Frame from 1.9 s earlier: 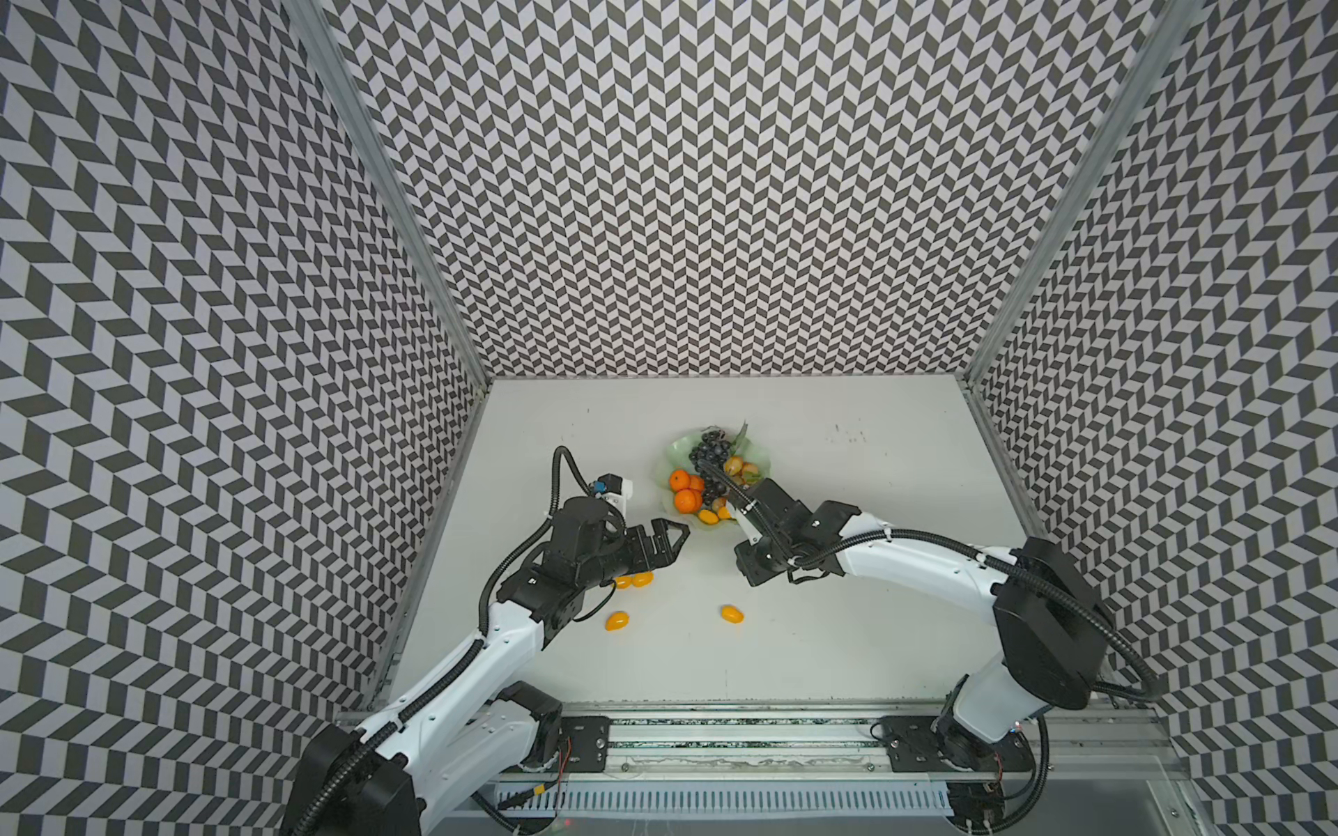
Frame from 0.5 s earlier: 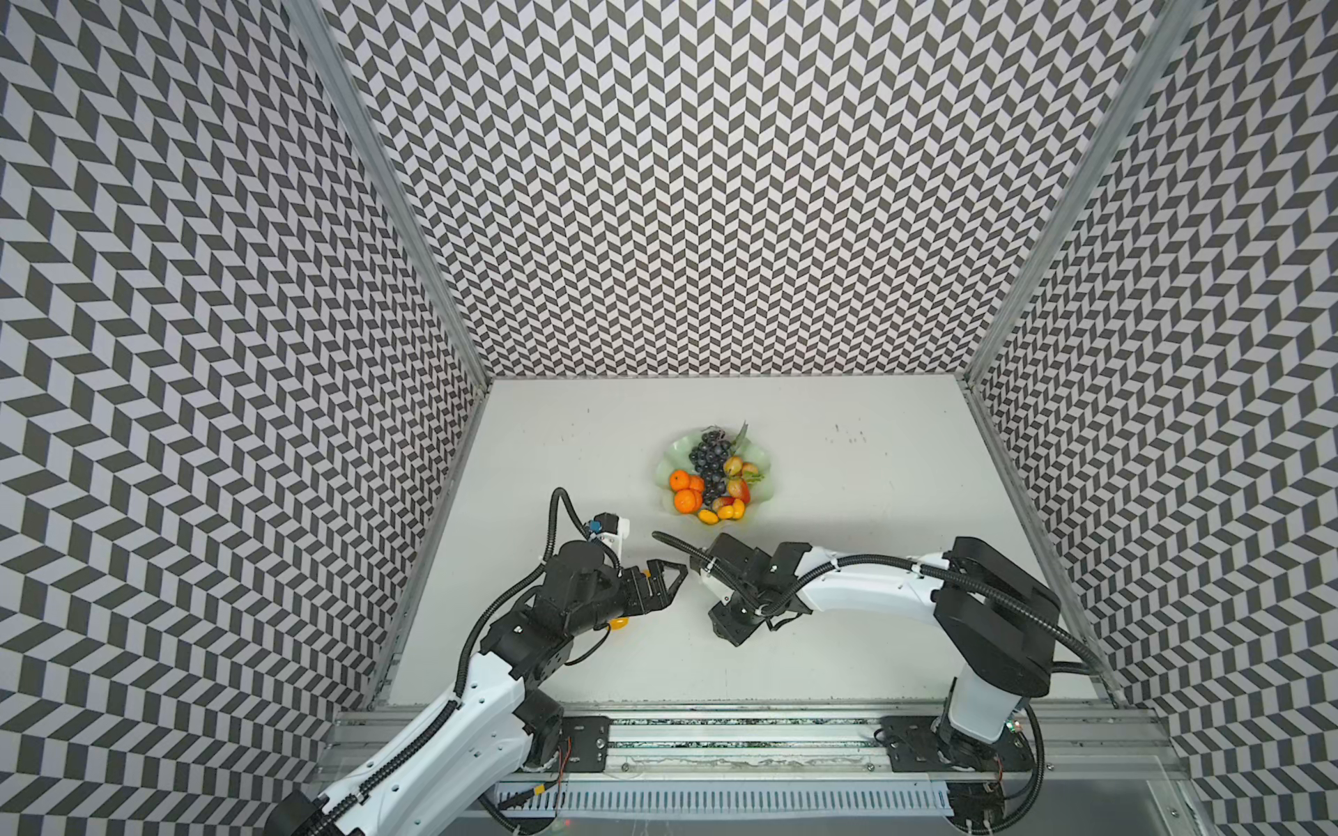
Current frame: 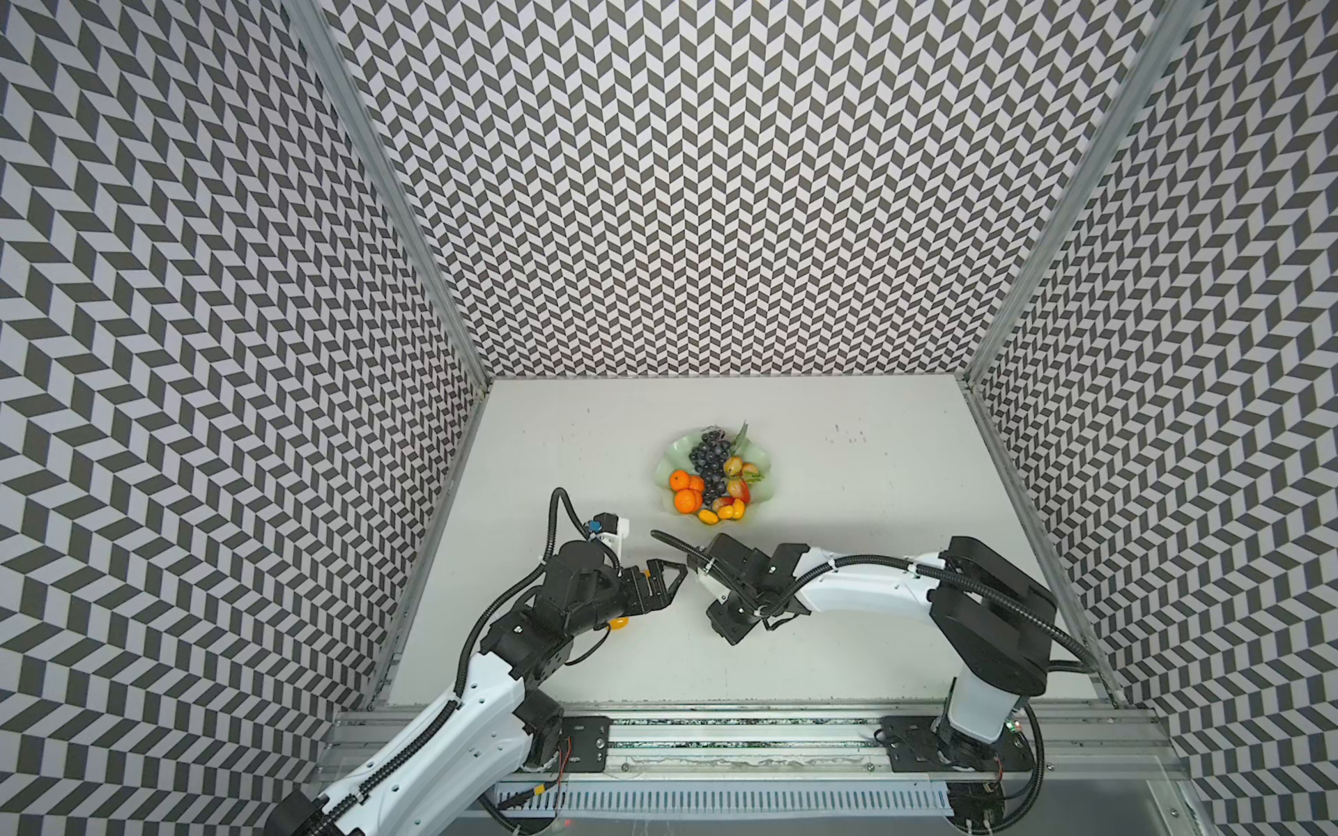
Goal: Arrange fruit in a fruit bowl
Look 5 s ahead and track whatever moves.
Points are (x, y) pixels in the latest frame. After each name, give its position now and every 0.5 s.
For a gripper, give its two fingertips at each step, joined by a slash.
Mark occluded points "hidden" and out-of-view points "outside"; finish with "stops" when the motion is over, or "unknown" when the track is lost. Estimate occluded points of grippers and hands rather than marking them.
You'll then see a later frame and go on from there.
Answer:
left gripper: (669, 602)/(688, 566) (670, 583)/(688, 548) (672, 563)/(688, 531) (673, 541)/(688, 508) (665, 529)/(679, 497) (665, 529)/(679, 497) (660, 530)/(675, 499) (642, 538)/(652, 510) (611, 547)/(614, 524) (588, 552)/(588, 531) (578, 555)/(579, 534)
right gripper: (730, 640)/(709, 610) (733, 609)/(713, 583) (736, 578)/(718, 557) (734, 541)/(719, 522) (717, 514)/(705, 500) (715, 514)/(702, 500) (716, 514)/(702, 495) (696, 543)/(677, 518) (668, 587)/(646, 563) (653, 602)/(630, 580) (649, 598)/(627, 579)

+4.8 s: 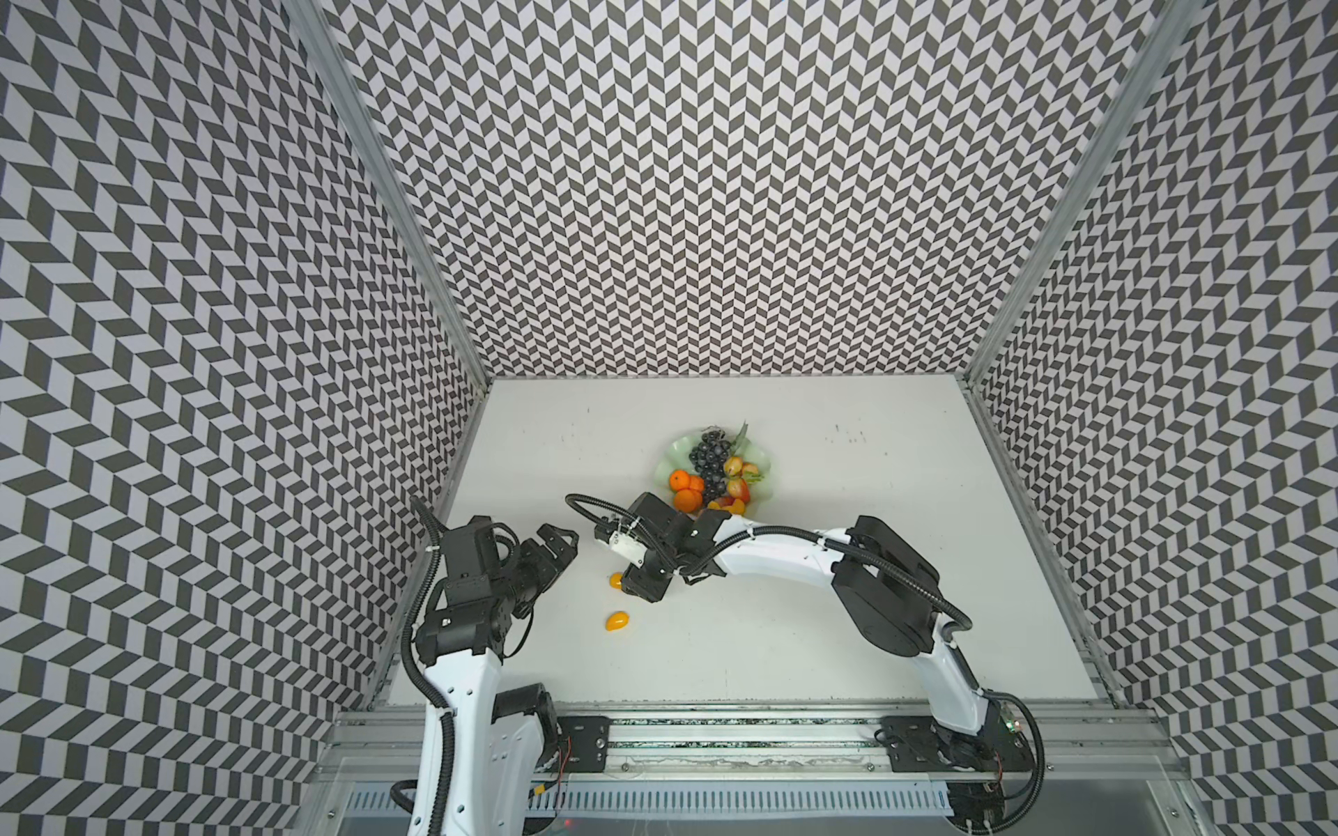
left gripper: (577, 554)/(577, 533) (581, 557)/(582, 536) (583, 558)/(585, 537) (586, 557)/(594, 533) (600, 555)/(615, 527) (645, 550)/(662, 519) (672, 533)/(687, 502) (684, 524)/(699, 496) (684, 525)/(699, 497) (672, 529)/(685, 498) (634, 539)/(637, 511)
right gripper: (648, 600)/(625, 579) (650, 596)/(630, 579) (650, 596)/(633, 579) (670, 602)/(652, 584) (698, 598)/(679, 580) (726, 541)/(708, 524) (730, 509)/(716, 494) (727, 506)/(715, 491) (728, 506)/(714, 488) (723, 512)/(705, 493) (688, 555)/(665, 532)

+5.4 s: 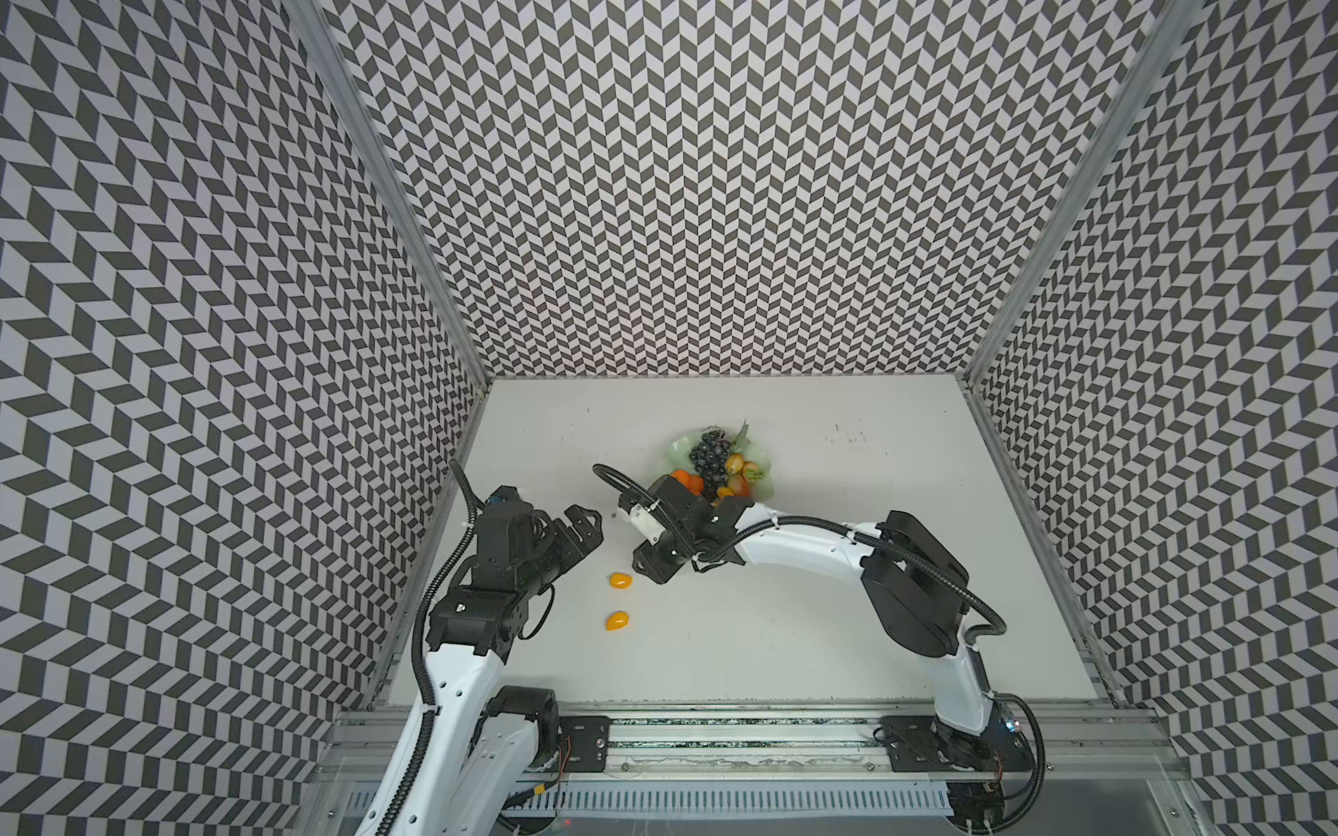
left gripper: (602, 539)/(600, 514) (571, 535)/(570, 512) (565, 542)/(565, 519) (567, 543)/(569, 520) (567, 544)/(572, 520) (574, 546)/(582, 517) (599, 547)/(614, 511) (648, 542)/(664, 505) (668, 522)/(683, 492) stops
right gripper: (656, 583)/(633, 562) (631, 589)/(608, 569) (629, 598)/(607, 580) (627, 600)/(608, 585) (627, 600)/(608, 585) (632, 599)/(613, 584) (664, 590)/(645, 573) (715, 551)/(696, 532) (724, 510)/(709, 494) stops

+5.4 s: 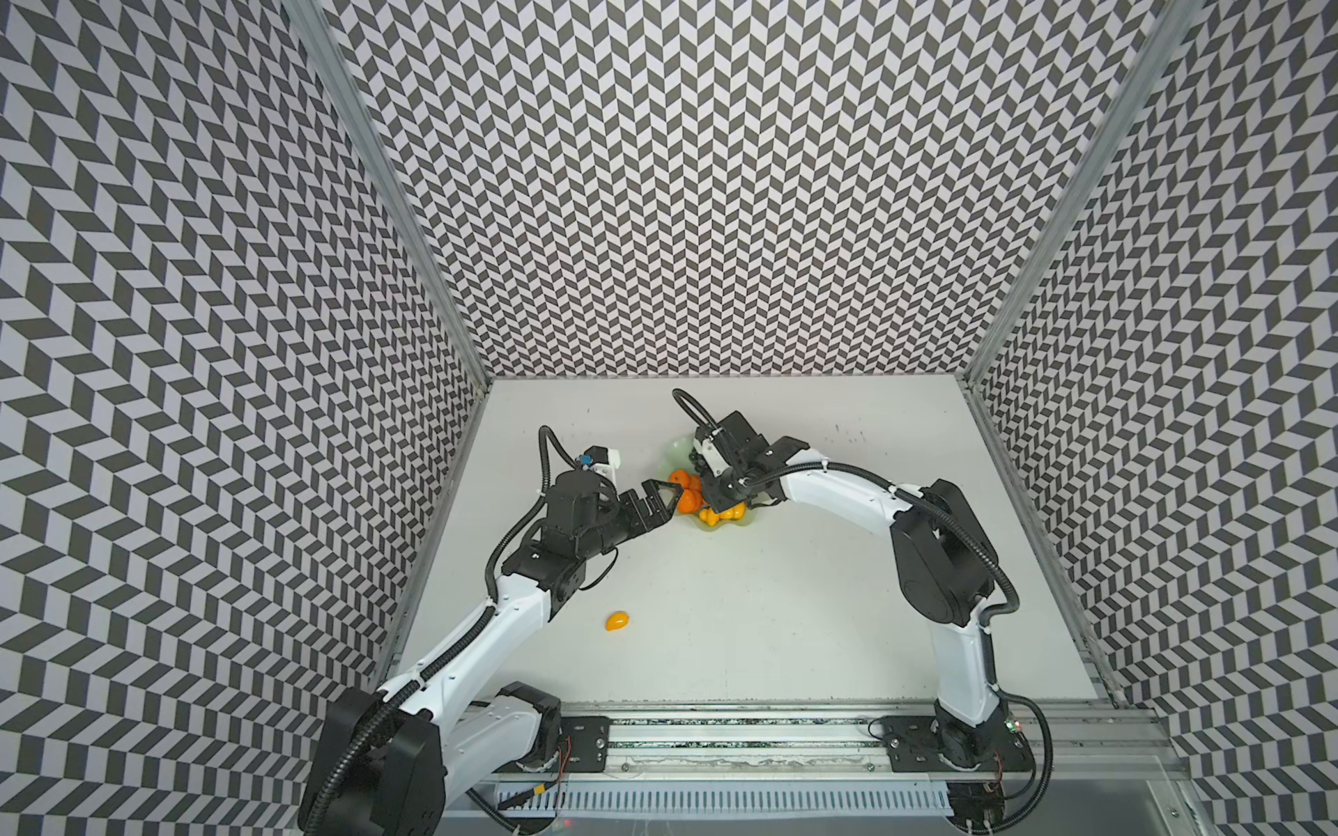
small yellow-orange kumquat: (617, 621) (617, 621) (617, 621) (617, 621) (617, 621) (617, 621) (615, 621) (622, 618) (649, 593) (685, 555) (721, 516)
left gripper: (669, 520)/(684, 487) (639, 534)/(647, 503) (606, 548)/(606, 518) (585, 548)/(583, 522) (577, 556)/(575, 533) (574, 556)/(572, 536) (574, 556)/(572, 537) (576, 555)/(575, 535) (599, 548)/(601, 526) (635, 538)/(640, 515) (671, 529)/(679, 504)
right gripper: (715, 512)/(700, 493) (705, 557)/(679, 535) (690, 610)/(652, 587) (667, 621)/(631, 610) (638, 631)/(606, 623) (632, 634)/(609, 624) (625, 634)/(610, 625) (631, 631)/(618, 622) (658, 606)/(645, 597) (695, 569)/(682, 558) (732, 531)/(719, 518)

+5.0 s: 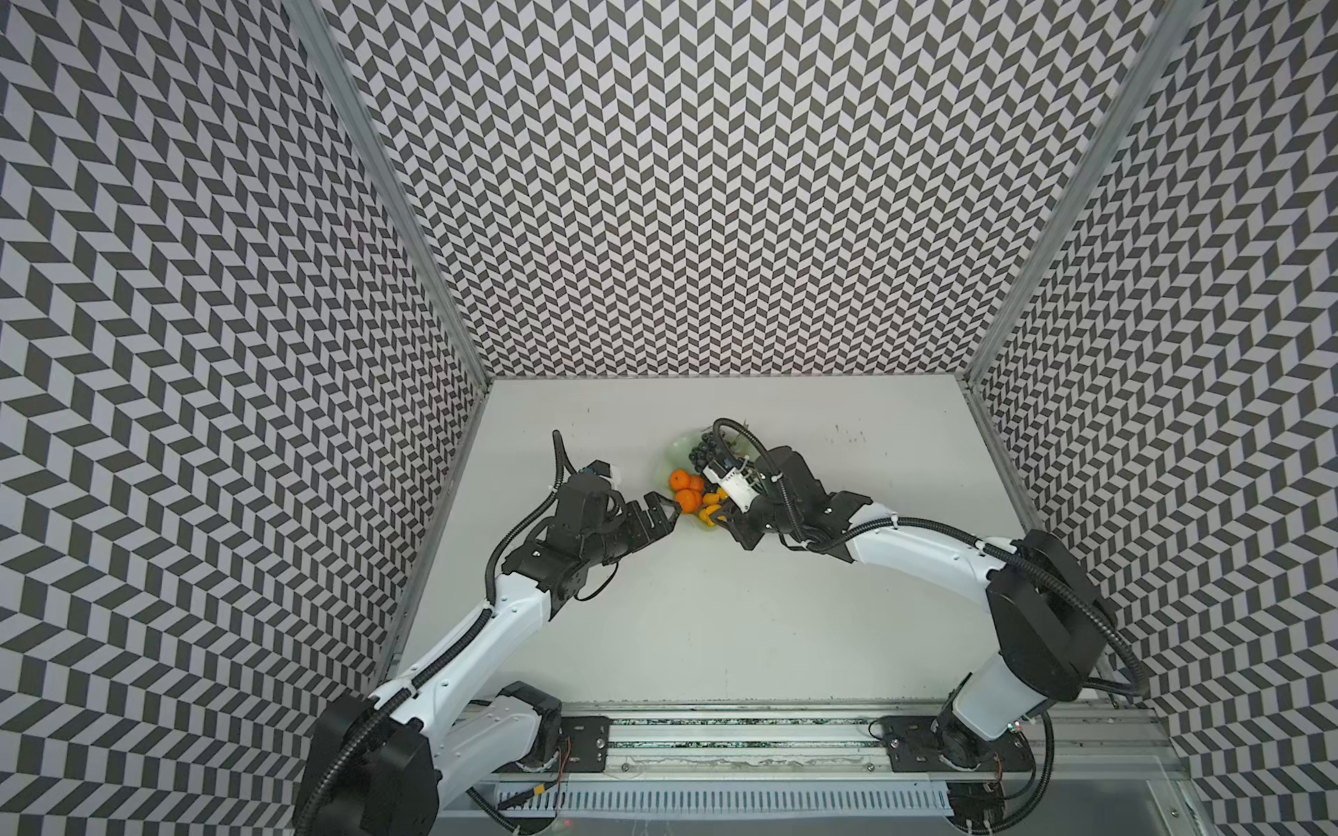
left gripper: (671, 529)/(679, 504) (691, 527)/(702, 502) (696, 527)/(707, 502) (695, 526)/(705, 500) (685, 524)/(693, 493) (645, 516)/(639, 474) (606, 508)/(585, 456) (590, 522)/(571, 477) (588, 525)/(569, 479) (590, 535)/(571, 487) (590, 522)/(569, 475)
right gripper: (732, 531)/(719, 518) (747, 524)/(735, 510) (752, 524)/(739, 508) (756, 526)/(740, 501) (765, 521)/(749, 489) (813, 508)/(813, 470) (861, 495)/(878, 451) (884, 495)/(901, 456) (882, 504)/(893, 464) (872, 520)/(876, 474) (872, 518)/(876, 472)

